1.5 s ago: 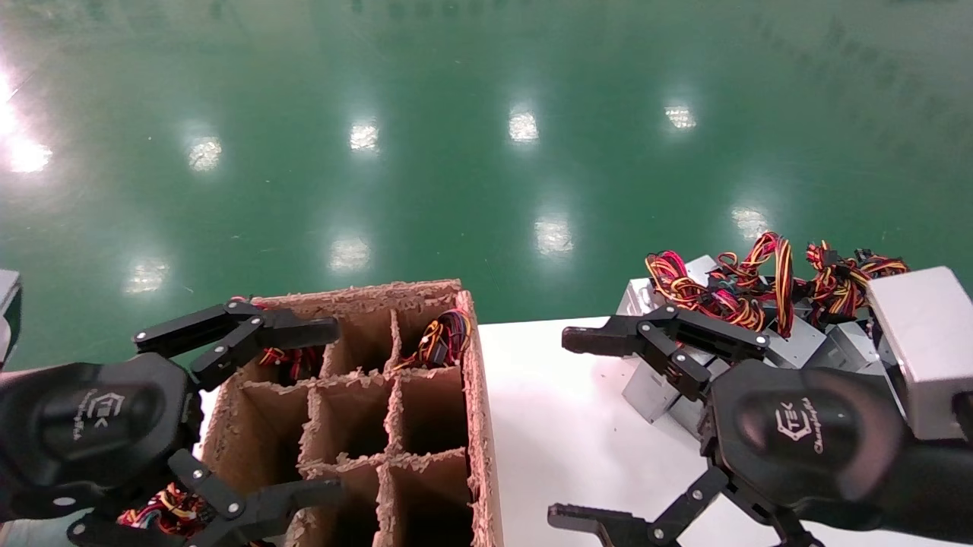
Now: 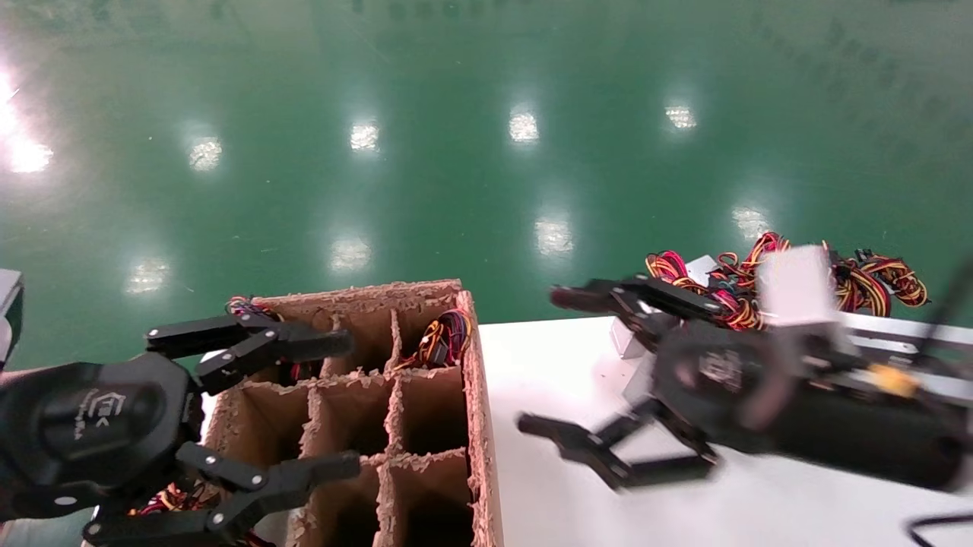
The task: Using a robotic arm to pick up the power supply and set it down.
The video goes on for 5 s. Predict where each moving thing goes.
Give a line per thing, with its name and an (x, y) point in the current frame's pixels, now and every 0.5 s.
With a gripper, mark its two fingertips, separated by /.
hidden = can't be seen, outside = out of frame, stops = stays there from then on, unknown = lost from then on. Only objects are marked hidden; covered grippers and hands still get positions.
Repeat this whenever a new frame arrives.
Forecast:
robot's left gripper: (284, 479)/(287, 362) (301, 444)/(301, 384) (306, 419)/(306, 405) stops
robot's right gripper: (514, 412)/(540, 317) (378, 348)/(415, 277) (288, 343)/(332, 276) (241, 344)/(292, 278) (185, 370)/(248, 302) (161, 388)/(229, 318) (173, 373)/(230, 316) (204, 349)/(232, 320) (233, 333)/(241, 325) (239, 318)/(242, 315) (230, 314)/(234, 311)

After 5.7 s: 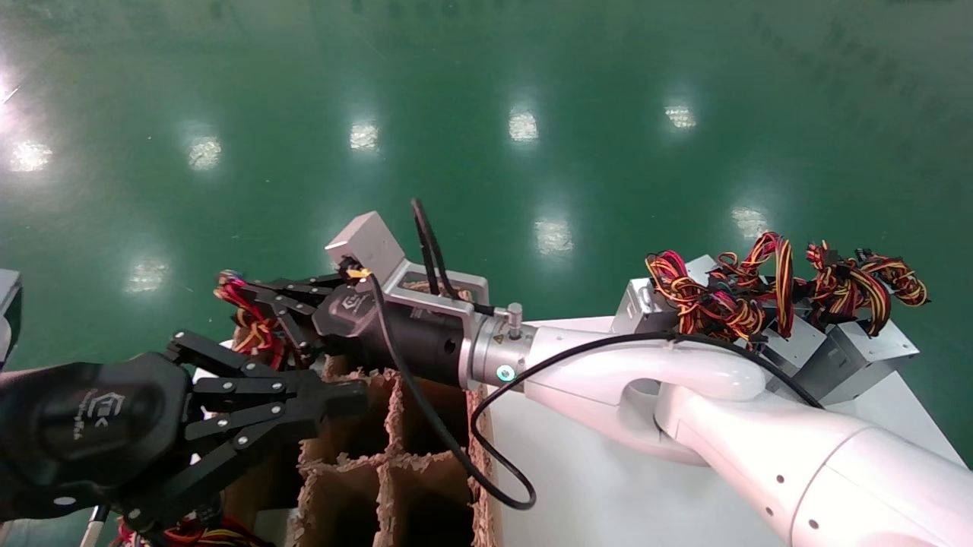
gray power supply with colored cables: (295, 369) (296, 351) (298, 333) (298, 289) (316, 245) (403, 213) (529, 201) (657, 208) (781, 234) (862, 278) (904, 324)
robot's right gripper: (202, 306)/(206, 303) (215, 298)/(218, 294) (229, 245)/(233, 241) (218, 165)/(222, 162) (241, 57)/(245, 54) outside (563, 7)/(566, 4) (734, 32)/(738, 29) (931, 33)/(936, 29) outside outside

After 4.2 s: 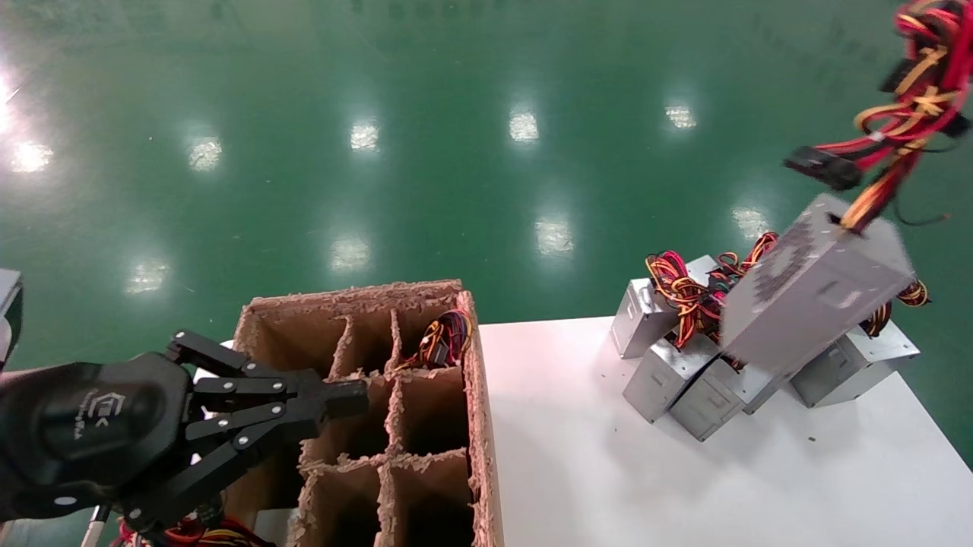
gray power supply with colored cables: (836, 251) (879, 297) (921, 343) (964, 389) (940, 382) (916, 376) (895, 370) (883, 368) stops
robot's right gripper: outside outside outside outside outside outside outside (951, 285)/(955, 285) (918, 256)/(939, 254) (849, 161)/(900, 147) (771, 63)/(843, 19)

